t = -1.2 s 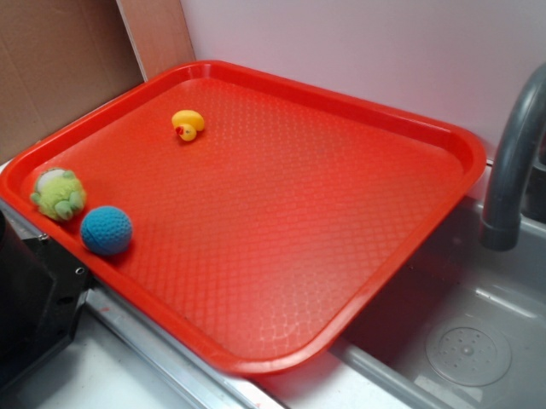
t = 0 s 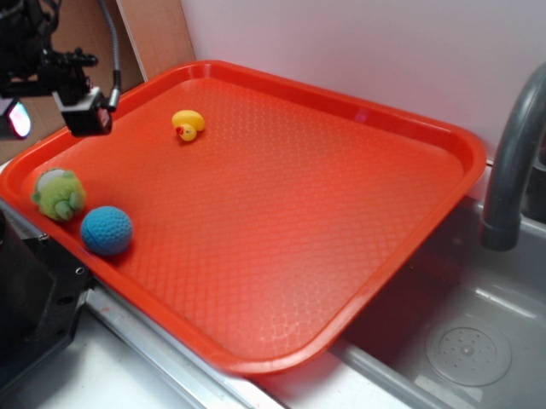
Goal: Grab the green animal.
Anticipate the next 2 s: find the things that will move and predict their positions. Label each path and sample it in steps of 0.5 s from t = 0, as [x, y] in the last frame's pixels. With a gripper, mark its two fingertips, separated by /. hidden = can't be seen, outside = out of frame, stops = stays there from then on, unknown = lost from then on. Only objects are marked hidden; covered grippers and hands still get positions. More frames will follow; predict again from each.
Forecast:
green plush animal: [59, 194] [59, 194] [67, 195] [82, 196] [78, 191]
robot's right gripper: [21, 126]/[86, 122] [8, 159]/[75, 149] [36, 189]/[96, 181] [77, 201]/[133, 201] [79, 139]/[109, 145]

